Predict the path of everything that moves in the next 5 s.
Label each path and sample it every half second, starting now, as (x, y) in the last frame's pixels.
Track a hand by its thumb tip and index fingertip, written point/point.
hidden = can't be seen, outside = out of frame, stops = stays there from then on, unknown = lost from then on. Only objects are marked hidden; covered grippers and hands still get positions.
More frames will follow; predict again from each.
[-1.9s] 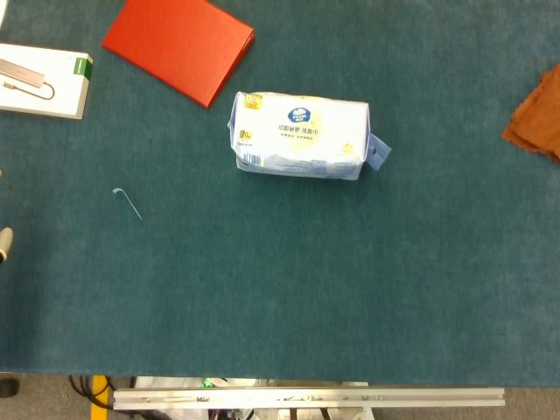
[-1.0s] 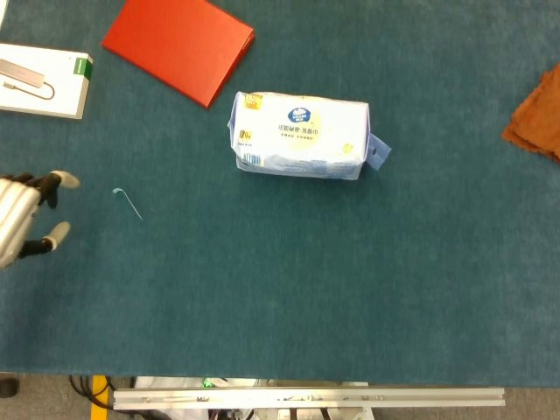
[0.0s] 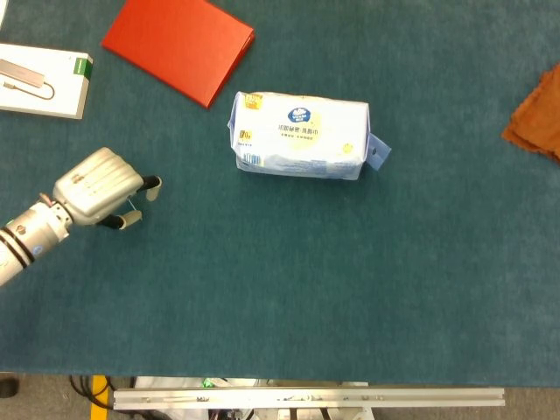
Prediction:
light blue sticky note strip: (129, 201) (129, 201) (129, 201) (129, 202) (130, 203) (132, 204) (135, 199) (176, 184) (227, 171) (268, 155) (289, 139)
five-fingered robot hand: (139, 213)/(150, 199) (136, 211)/(146, 199) (130, 214)/(140, 202) (132, 216)/(141, 204) (134, 218)/(139, 209) (139, 214)/(141, 209) (146, 206)/(146, 203) (186, 191)/(186, 187) (237, 176)/(238, 171) (279, 158)/(278, 154) (299, 140)/(296, 135)

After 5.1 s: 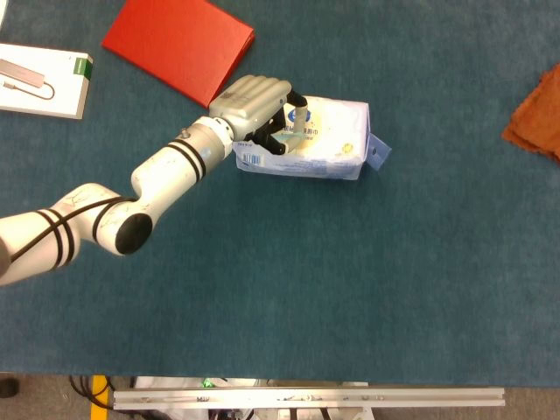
light blue sticky note strip: (291, 136) (290, 132) (289, 123) (288, 124) (289, 125) (288, 125) (287, 125) (283, 125) (279, 124) stops
five-fingered robot hand: (301, 137)/(298, 132) (299, 132)/(297, 127) (297, 125)/(297, 118) (297, 126)/(304, 113) (306, 133)/(320, 116) (287, 131)/(293, 132) (272, 123)/(277, 124) (258, 128)/(263, 130) (256, 130)/(263, 133) (251, 129)/(259, 132) (252, 127)/(261, 130)

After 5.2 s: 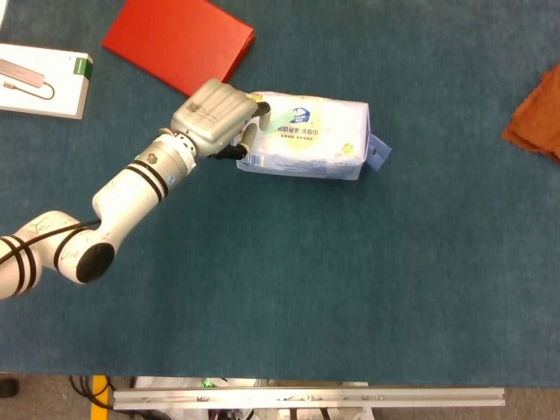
five-fingered robot hand: (254, 126)/(263, 129) (259, 126)/(269, 130) (262, 127)/(271, 131) (261, 125)/(270, 130) (252, 123)/(261, 128) (248, 125)/(258, 129) (252, 129)/(261, 132) (258, 130)/(267, 134) (264, 126)/(274, 130) (240, 109)/(256, 106) (125, 119)/(132, 84)

